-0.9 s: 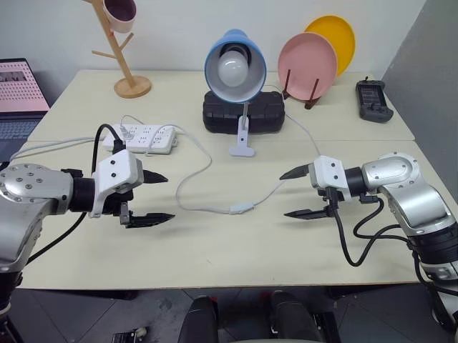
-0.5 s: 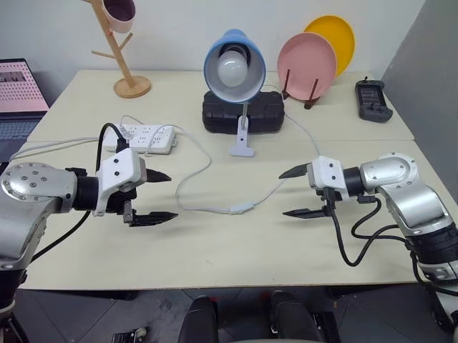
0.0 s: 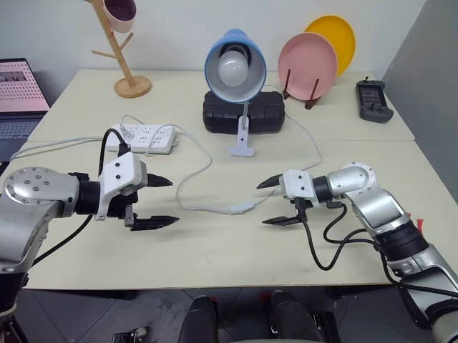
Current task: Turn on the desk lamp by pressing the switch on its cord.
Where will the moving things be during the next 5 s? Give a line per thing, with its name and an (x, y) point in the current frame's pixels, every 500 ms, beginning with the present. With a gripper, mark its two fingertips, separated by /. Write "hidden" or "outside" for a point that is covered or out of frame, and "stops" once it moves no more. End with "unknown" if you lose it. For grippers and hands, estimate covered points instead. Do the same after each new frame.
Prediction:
white inline cord switch: (242, 208) (242, 208) (241, 209) (243, 181) (246, 174) (248, 178) (248, 178) (248, 170) stops
left gripper: (173, 184)/(180, 219) (176, 187)/(182, 222) (177, 186)/(183, 222) (202, 178)/(216, 191) (231, 172)/(240, 175) (242, 170)/(245, 172) (240, 170)/(242, 172) (244, 167)/(246, 169) (250, 161)/(253, 163) (252, 158)/(255, 160) (248, 158)/(251, 159)
right gripper: (256, 188)/(261, 222) (243, 192)/(248, 223) (245, 204)/(246, 212) (249, 184)/(248, 188) (253, 180)/(252, 183) (254, 183)/(253, 186) (254, 184)/(253, 186) (256, 177)/(255, 180) stops

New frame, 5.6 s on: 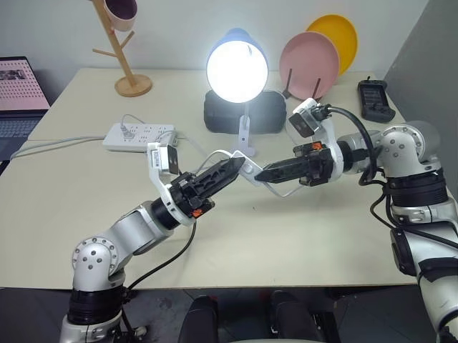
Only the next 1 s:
white inline cord switch: (248, 168) (238, 170) (237, 176)
left gripper: (243, 157)/(246, 159) (196, 169)/(209, 184) (174, 174)/(191, 200)
right gripper: (256, 175)/(254, 179) (245, 171)/(243, 179) (243, 173)/(242, 182)

